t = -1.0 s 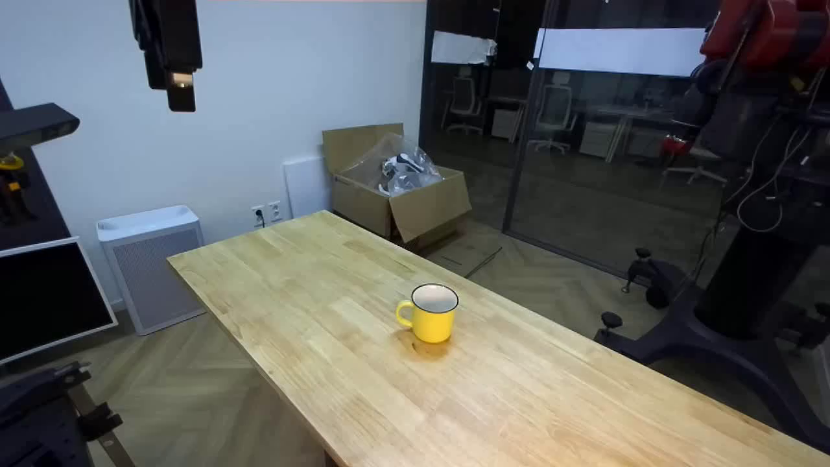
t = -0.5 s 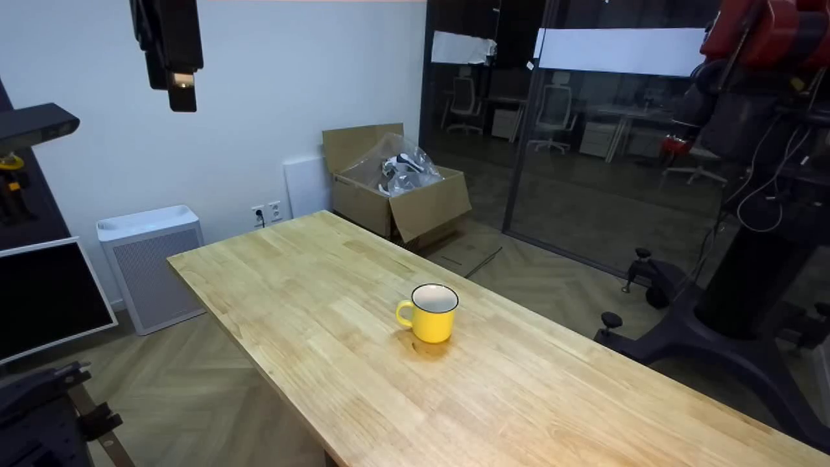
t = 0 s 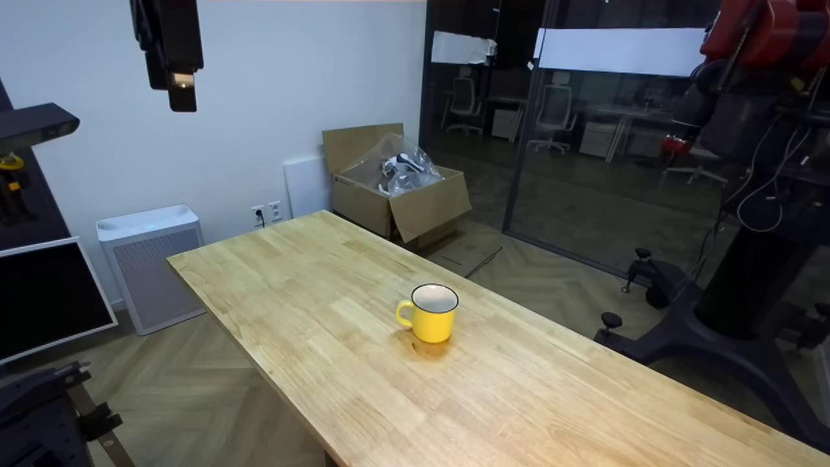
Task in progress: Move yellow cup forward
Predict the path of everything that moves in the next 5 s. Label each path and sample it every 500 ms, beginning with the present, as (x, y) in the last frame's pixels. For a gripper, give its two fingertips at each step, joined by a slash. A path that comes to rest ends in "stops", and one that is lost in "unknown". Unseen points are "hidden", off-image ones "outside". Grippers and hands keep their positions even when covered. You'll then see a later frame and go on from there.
gripper: (185, 107)/(164, 87) (284, 119)/(255, 105) (366, 192)/(331, 172) (406, 249)/(367, 227) (405, 253)/(365, 232) (417, 266)/(371, 252) (436, 267)/(390, 258) (438, 268)/(399, 253) (439, 271)/(400, 257) (435, 285)/(398, 272) (433, 298)/(397, 284)

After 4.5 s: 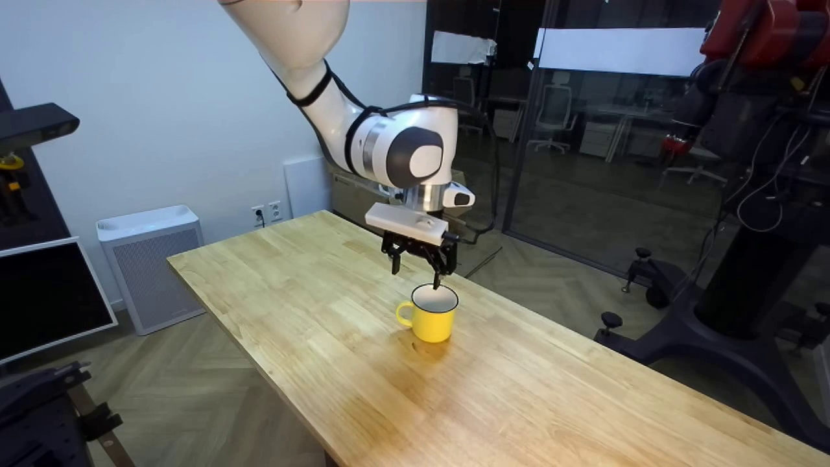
yellow cup: (432, 314) (432, 314) (432, 314) (432, 314) (431, 312) (430, 311) (406, 319) (365, 326) (346, 328) stops
gripper: (435, 286)/(398, 273) (434, 299)/(397, 285) (433, 304)/(403, 294) (424, 304)/(413, 300) (415, 303)/(411, 301) (415, 302)/(410, 301) (394, 310)/(390, 308) (350, 310)/(346, 309) (335, 313)/(332, 311) (335, 312)/(329, 308) (349, 305)/(326, 292)

